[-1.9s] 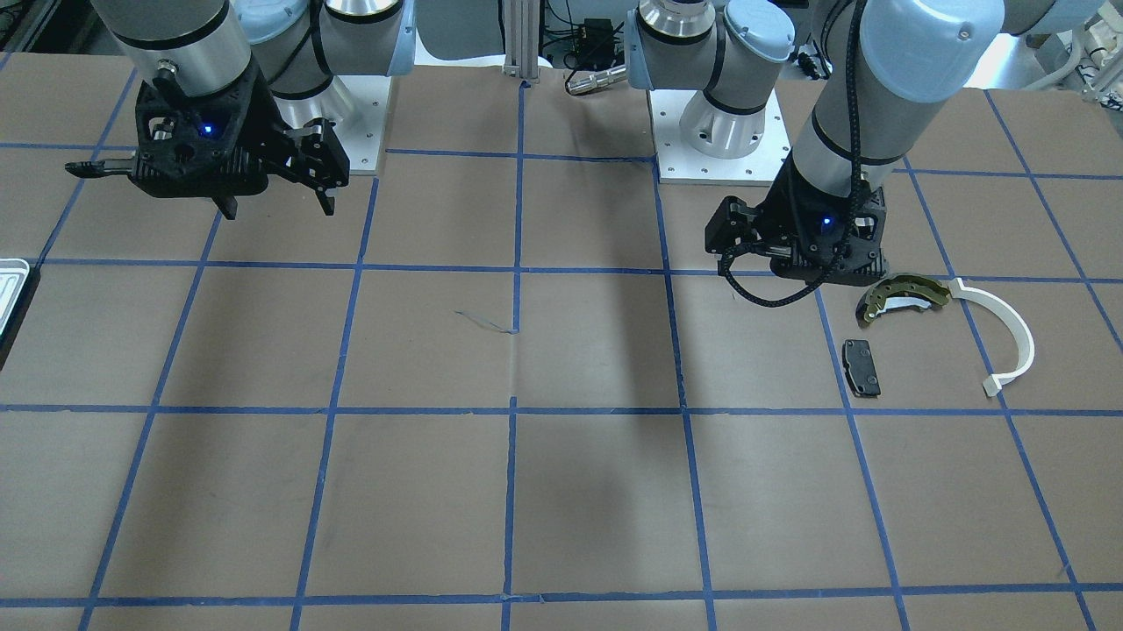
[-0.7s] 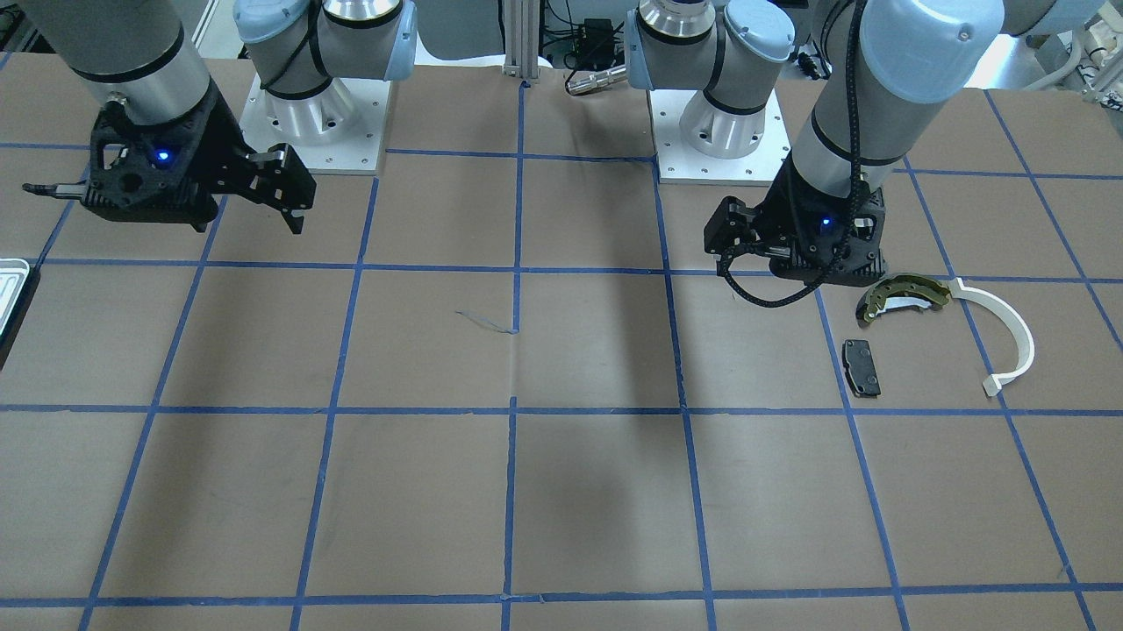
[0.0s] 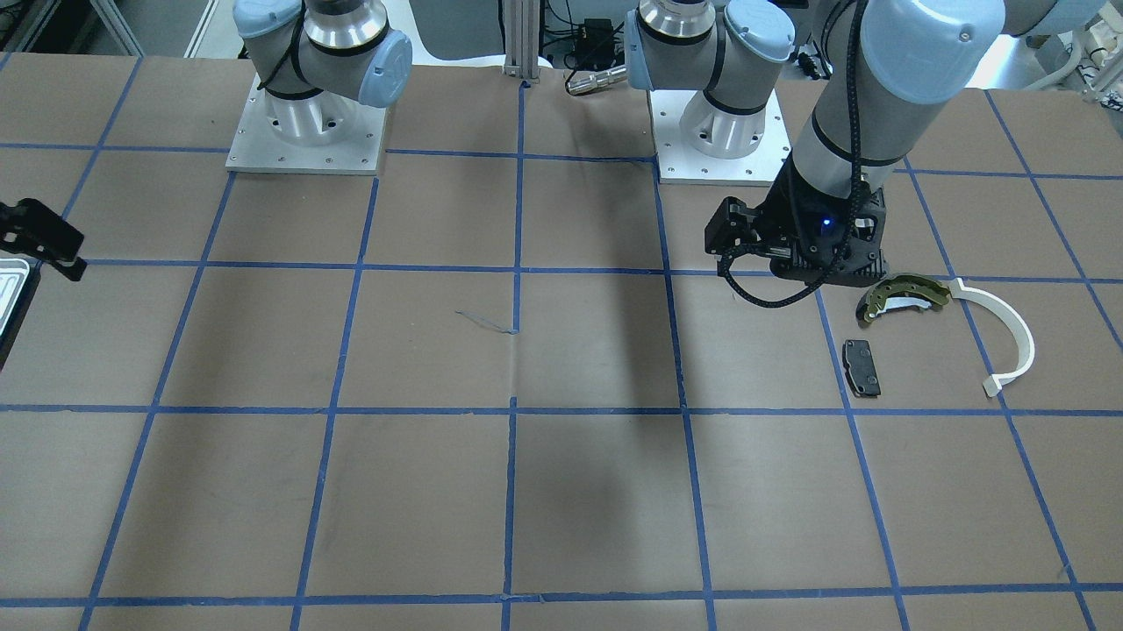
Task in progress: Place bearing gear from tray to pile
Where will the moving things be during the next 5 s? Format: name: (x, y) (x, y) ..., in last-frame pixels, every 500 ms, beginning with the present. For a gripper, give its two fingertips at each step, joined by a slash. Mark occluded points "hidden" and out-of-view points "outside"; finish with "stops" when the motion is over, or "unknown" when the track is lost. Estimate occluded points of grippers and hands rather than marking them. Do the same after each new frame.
robot's right gripper: (76, 273)/outside outside outside outside outside outside outside outside outside stops

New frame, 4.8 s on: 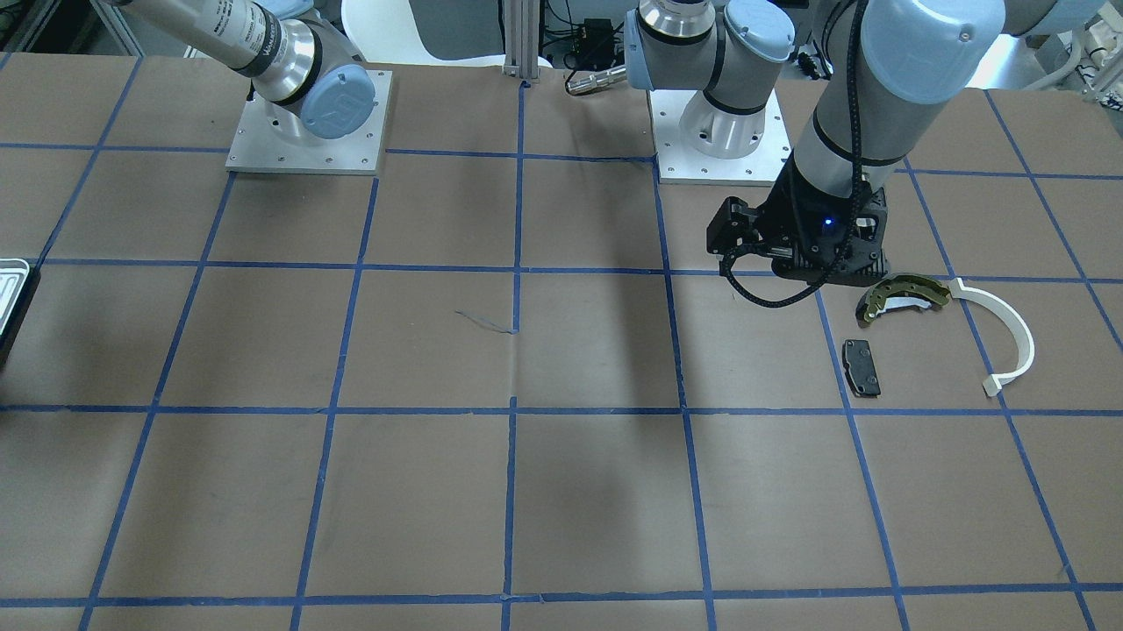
robot's right gripper: outside outside outside outside outside outside (98, 407)/(80, 409) (359, 380)/(343, 379) (531, 313)/(516, 310) (573, 302)/(551, 299) (517, 353)/(454, 346)

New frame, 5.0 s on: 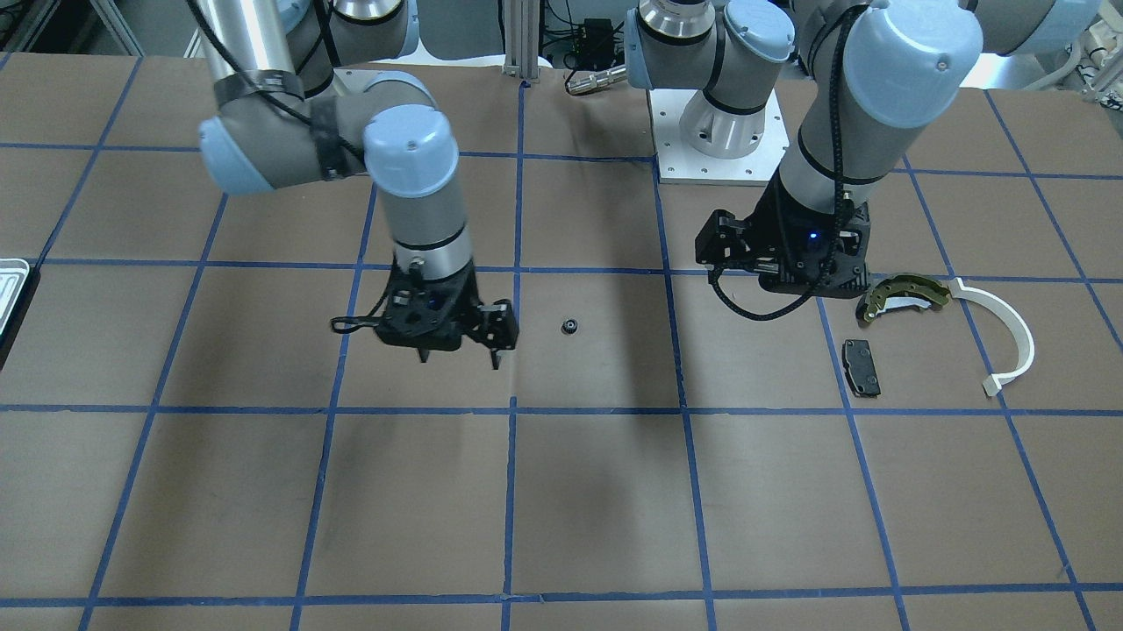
robot's left gripper: (791, 286)/(714, 279) (693, 301)/(626, 298) (620, 312)/(559, 307) (601, 323)/(546, 317) (594, 325)/(551, 320) (589, 326)/(555, 323) (583, 333)/(568, 332) (673, 358)/(656, 356) (822, 356)/(804, 356) (905, 339)/(890, 340) (912, 358)/(897, 358)
robot's right gripper: (502, 358)/(437, 351) (323, 376)/(253, 374) (144, 350)/(69, 358) (50, 309)/outside (3, 301)/outside outside outside outside outside outside outside

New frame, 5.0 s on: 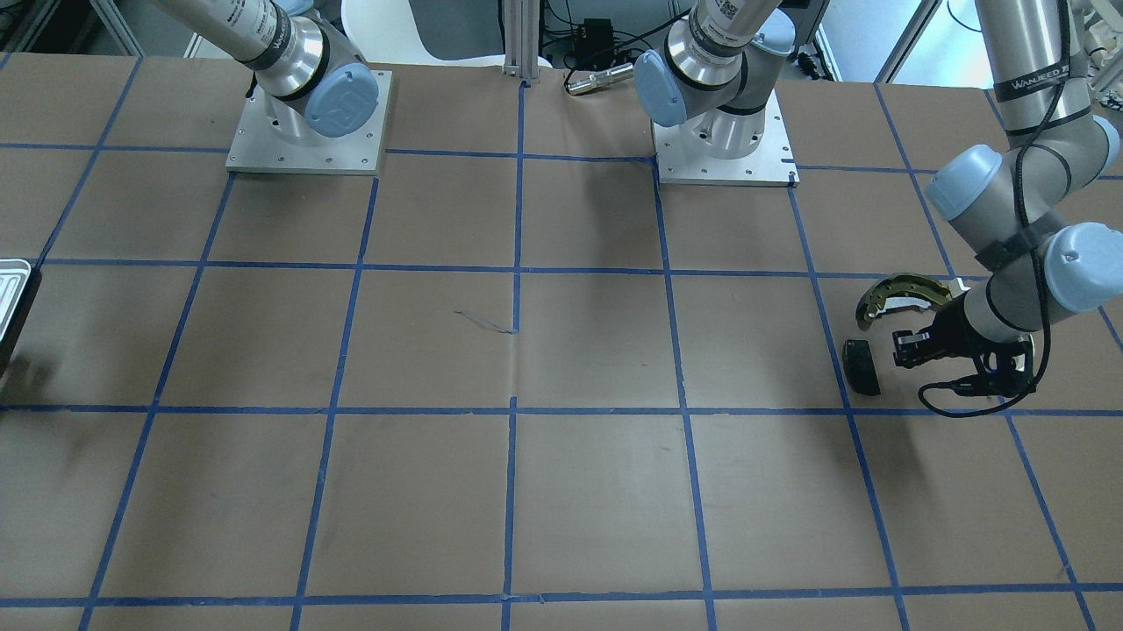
robot's left gripper: (911, 359)/(896, 360) (912, 366)/(898, 367) (910, 368)/(896, 368) (921, 364)/(891, 365) (940, 358)/(882, 360) (917, 358)/(855, 363) (878, 345)/(811, 347) (822, 344)/(752, 339) (713, 363)/(647, 355) (640, 375)/(576, 363) (611, 382)/(551, 373)
robot's right gripper: outside outside outside (134, 407)/(117, 420) (363, 396)/(346, 406) (521, 353)/(506, 358) (578, 334)/(552, 342) (505, 343)/(433, 358) (384, 278)/(287, 291) (354, 245)/(257, 250) (343, 225)/(253, 226)

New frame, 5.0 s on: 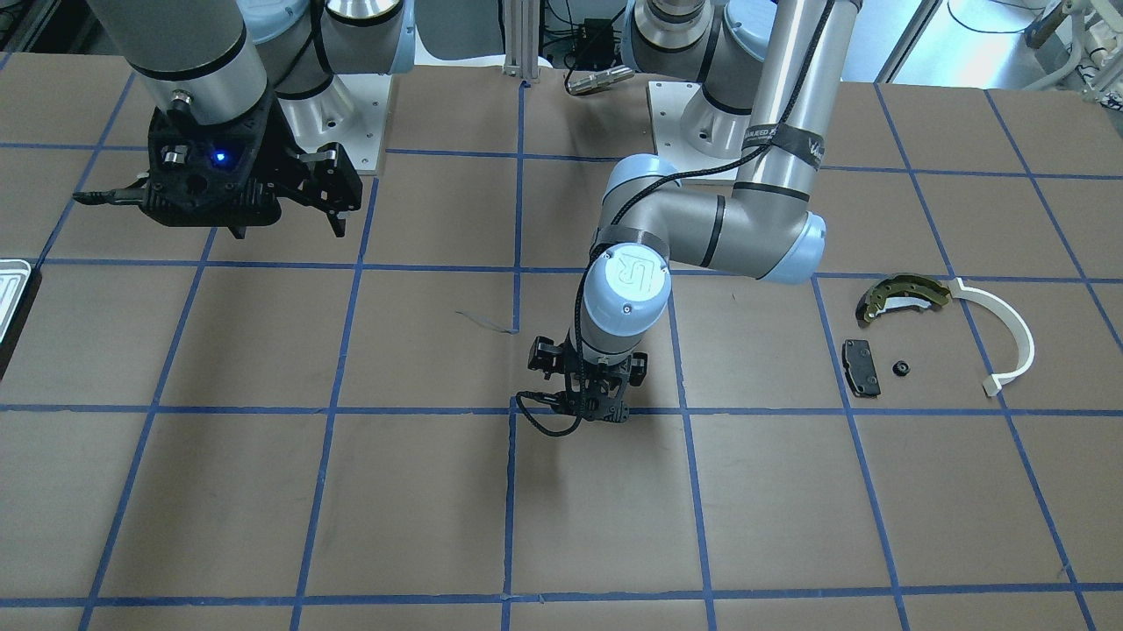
robot's left gripper: (609, 383)/(551, 373) (595, 385)/(549, 377) (591, 376)/(556, 370) (587, 375)/(560, 370) (587, 382)/(578, 381) (697, 394)/(687, 394) (876, 371)/(866, 373) (951, 348)/(942, 349) (944, 364)/(935, 364) (932, 363)/(924, 362) (928, 361)/(920, 360)
robot's right gripper: (339, 227)/(249, 228) (312, 231)/(222, 229) (300, 235)/(210, 232) (298, 237)/(208, 233) (297, 238)/(207, 232) (306, 236)/(219, 228) (322, 224)/(235, 218) (344, 219)/(259, 220) stops

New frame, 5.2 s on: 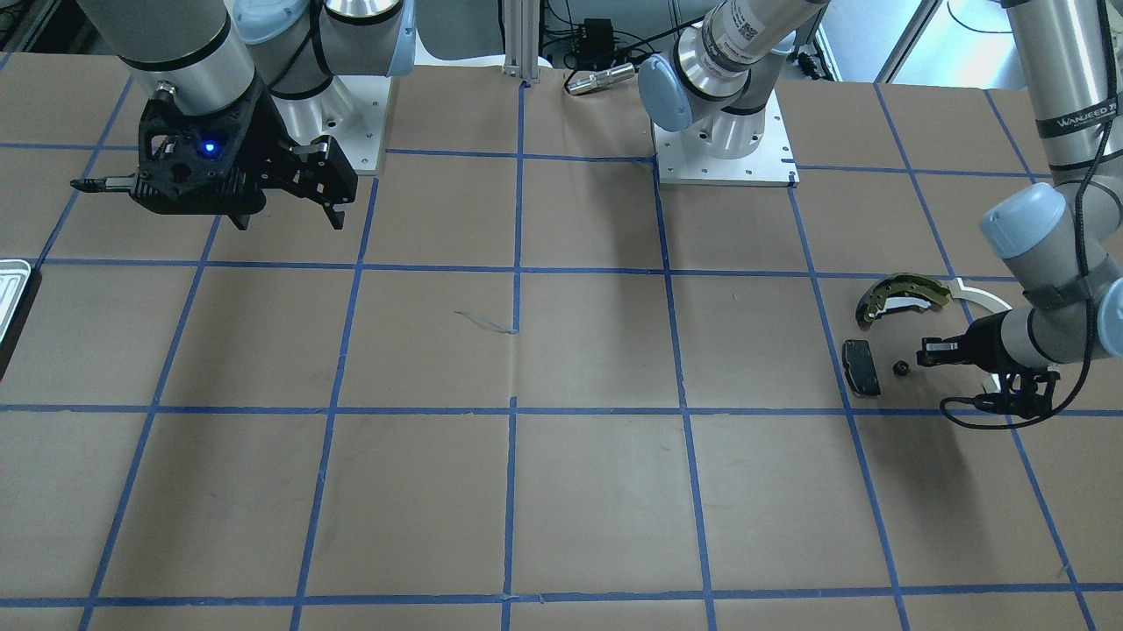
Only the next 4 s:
robot's left gripper: (927, 359)/(919, 359) (917, 362)/(909, 361) (932, 364)/(902, 362) (955, 370)/(907, 366) (924, 350)/(859, 351) (857, 321)/(779, 313) (799, 291)/(720, 276) (783, 253)/(704, 235) (784, 252)/(706, 235)

